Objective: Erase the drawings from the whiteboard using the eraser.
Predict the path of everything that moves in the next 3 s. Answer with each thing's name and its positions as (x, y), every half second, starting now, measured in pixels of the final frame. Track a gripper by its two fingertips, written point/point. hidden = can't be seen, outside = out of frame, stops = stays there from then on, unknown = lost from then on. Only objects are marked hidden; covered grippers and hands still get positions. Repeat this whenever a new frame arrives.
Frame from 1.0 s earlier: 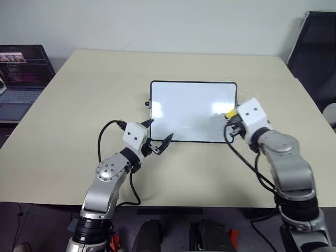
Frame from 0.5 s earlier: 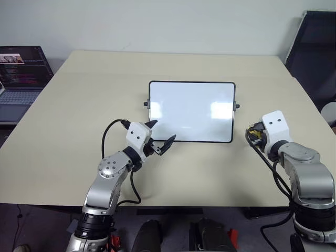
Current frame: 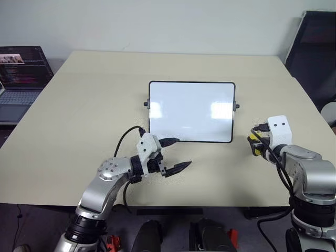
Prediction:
yellow and black eraser: (256, 145) (257, 149) (256, 151) (252, 153) stops
left gripper: (180, 140)/(192, 162) (180, 150)/(186, 175) (175, 149)/(181, 173) (174, 149)/(180, 173) (174, 148)/(180, 172) (173, 146)/(179, 169) (168, 135)/(178, 156)
right gripper: (248, 139)/(262, 139) (249, 143)/(263, 143) (249, 145)/(263, 146) (244, 147)/(268, 146) (243, 147)/(270, 145) (245, 142)/(272, 140) (246, 132)/(274, 130)

